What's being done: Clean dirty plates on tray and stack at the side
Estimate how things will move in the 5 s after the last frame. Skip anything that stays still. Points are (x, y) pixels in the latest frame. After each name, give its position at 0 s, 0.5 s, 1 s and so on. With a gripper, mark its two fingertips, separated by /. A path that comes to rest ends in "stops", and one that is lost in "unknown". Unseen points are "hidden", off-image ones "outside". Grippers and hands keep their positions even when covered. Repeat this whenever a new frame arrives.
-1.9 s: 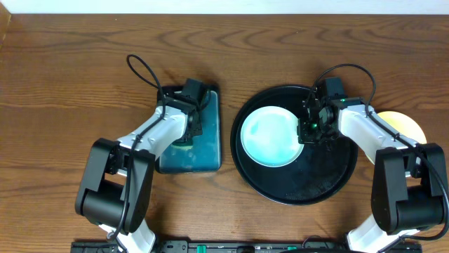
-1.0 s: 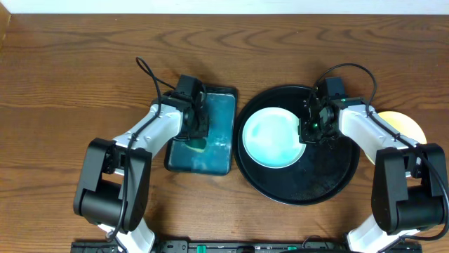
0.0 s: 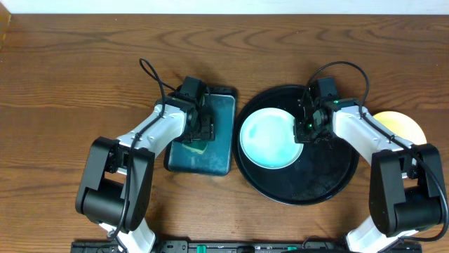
light blue plate: (272, 138) (272, 142) (300, 122) (305, 120) (310, 118) (309, 108) (308, 98) stops
robot's right gripper: (300, 137)/(300, 137) (304, 142)/(304, 142) (335, 122)/(335, 122) (341, 123)/(341, 123) (340, 117)/(340, 117) (329, 100)/(329, 100) (332, 97)/(332, 97) stops

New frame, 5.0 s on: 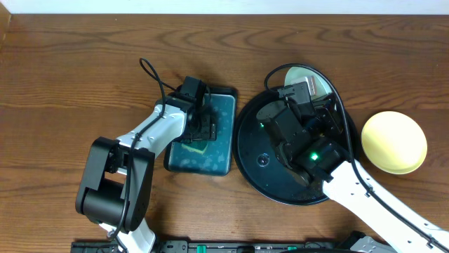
light blue plate: (308, 98) (306, 102) (304, 105) (326, 110) (353, 115) (395, 127) (397, 139) stops
robot's left gripper: (185, 135)/(210, 135) (185, 135)/(210, 135) (185, 135)/(210, 135) (185, 135)/(210, 135) (185, 135)/(210, 135) (185, 135)/(210, 135) (185, 135)/(210, 135) (185, 135)/(210, 135) (185, 135)/(210, 134) (183, 139)/(208, 138) (173, 139)/(201, 139)
robot's right gripper: (332, 96)/(332, 96) (332, 96)/(332, 96) (329, 101)/(329, 101) (345, 117)/(345, 117) (386, 135)/(386, 135) (427, 156)/(427, 156) (421, 164)/(421, 164) (412, 151)/(418, 165) (379, 126)/(391, 140) (323, 122)/(344, 129) (314, 135)/(344, 141)

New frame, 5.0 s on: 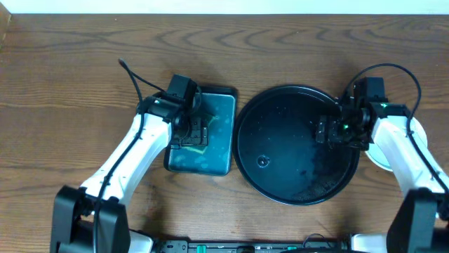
robot's left gripper: (173, 139)/(201, 139) (165, 158)/(194, 158) (157, 154)/(187, 154) stops
robot's right gripper: (314, 135)/(344, 141) (316, 136)/(352, 138) (319, 150)/(356, 148) (318, 158)/(355, 156) (318, 161)/(355, 159) (326, 161)/(366, 158) (325, 148)/(365, 144) (322, 144)/(360, 140) stops

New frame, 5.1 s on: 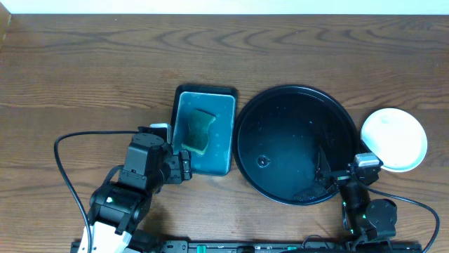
robot's left gripper: (158, 156)/(188, 155) (155, 157)/(186, 157) (139, 163)/(167, 158) (130, 143)/(160, 141) (131, 144)/(162, 144) stops

